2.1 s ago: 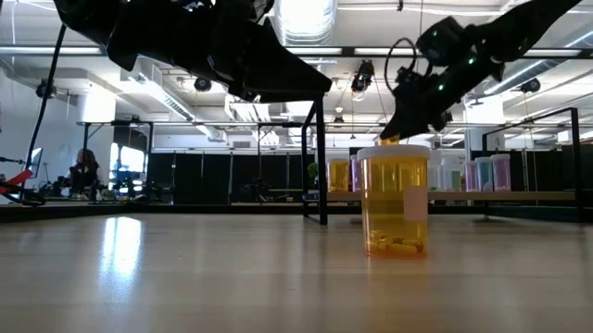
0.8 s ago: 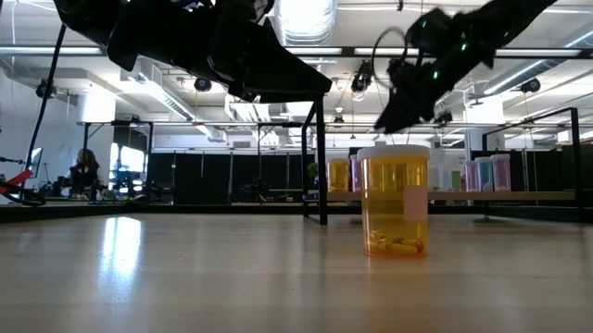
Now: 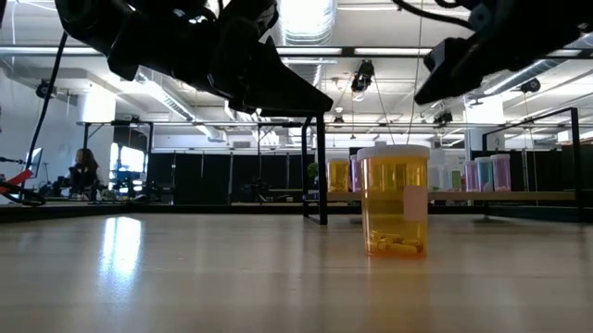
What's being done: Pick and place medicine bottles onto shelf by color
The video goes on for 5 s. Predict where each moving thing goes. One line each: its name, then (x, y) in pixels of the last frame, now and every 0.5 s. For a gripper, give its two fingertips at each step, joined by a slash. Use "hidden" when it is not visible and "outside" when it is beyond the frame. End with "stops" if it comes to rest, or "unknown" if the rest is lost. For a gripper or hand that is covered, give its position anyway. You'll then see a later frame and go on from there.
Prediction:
amber pill bottle with pink label: (394, 201) (394, 201) (393, 184) (386, 103) (392, 97) (404, 153) (407, 177) stops
robot's left gripper: (325, 113)/(332, 107) (325, 112)/(332, 106) (325, 112)/(332, 106) (326, 112)/(333, 106) (326, 110)/(334, 103) (326, 110)/(334, 103) (326, 110)/(334, 104) (326, 110)/(334, 104) (318, 110)/(333, 107) (331, 105)/(341, 97) (367, 154)/(367, 154)
robot's right gripper: (450, 78)/(418, 97) (436, 166)/(388, 174) (407, 163)/(372, 170) (399, 77)/(373, 95) (388, 68)/(395, 71) (394, 139)/(404, 140) (398, 166)/(406, 165) (405, 164)/(415, 164) (399, 112)/(409, 117) (428, 84)/(426, 89) (509, 103)/(503, 105)

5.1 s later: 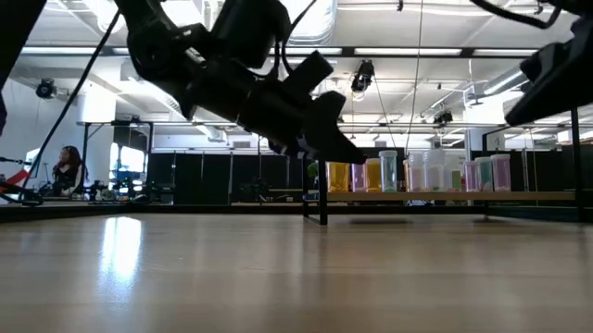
wooden shelf with black frame: (443, 178) (441, 179) (437, 179) (436, 179) (436, 179) (435, 179) (430, 180) stops
robot's left gripper: (363, 161)/(364, 161) (339, 179)/(339, 179) (323, 185)/(323, 185) (335, 165)/(335, 166) (339, 158)/(339, 158) (338, 159)/(339, 159) (338, 159)/(338, 159) (331, 166)/(331, 166) (316, 177)/(316, 177) (314, 169)/(314, 169) (320, 154)/(321, 154)
robot's right gripper: (516, 116)/(511, 118) (524, 150)/(519, 150) (519, 154)/(515, 153) (558, 187)/(558, 185) (530, 202)/(531, 200) (519, 209)/(520, 207) (498, 211)/(499, 208) (486, 215)/(487, 212) (479, 197)/(480, 197) (485, 192)/(486, 191) (485, 195)/(484, 194)

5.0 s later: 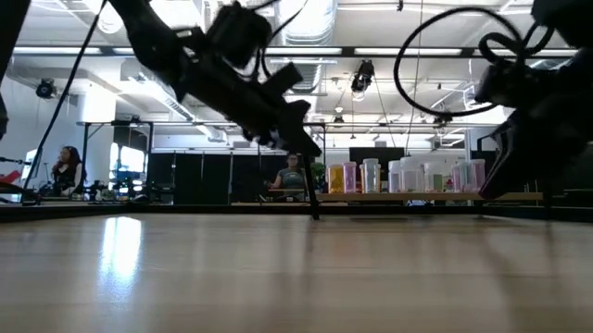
robot's left gripper: (320, 154)/(321, 154) (309, 110)/(309, 109) (249, 92)/(249, 91) (193, 100)/(193, 100) (178, 82)/(178, 82) (161, 86)/(161, 85) (149, 88)/(149, 88) (151, 101)/(151, 101) (151, 106)/(151, 106) (145, 90)/(144, 90) (148, 93)/(148, 93)
robot's right gripper: (485, 195)/(484, 194) (476, 77)/(476, 77) (498, 72)/(498, 72) (504, 59)/(504, 59) (503, 58)/(503, 58) (505, 71)/(505, 71) (504, 72)/(504, 72) (494, 82)/(494, 83) (486, 87)/(486, 87) (487, 87)/(487, 87) (486, 97)/(486, 97)

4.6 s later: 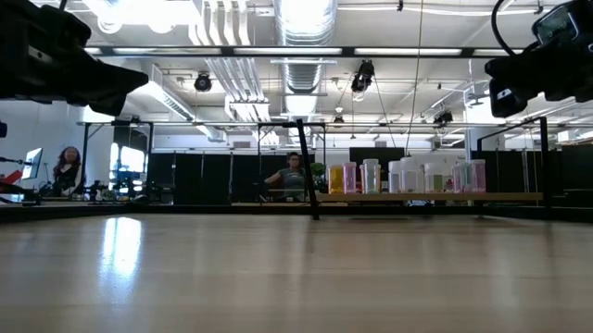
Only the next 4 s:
robot's left gripper: (145, 89)/(144, 89) (149, 95)/(148, 94) (149, 101)/(149, 101) stops

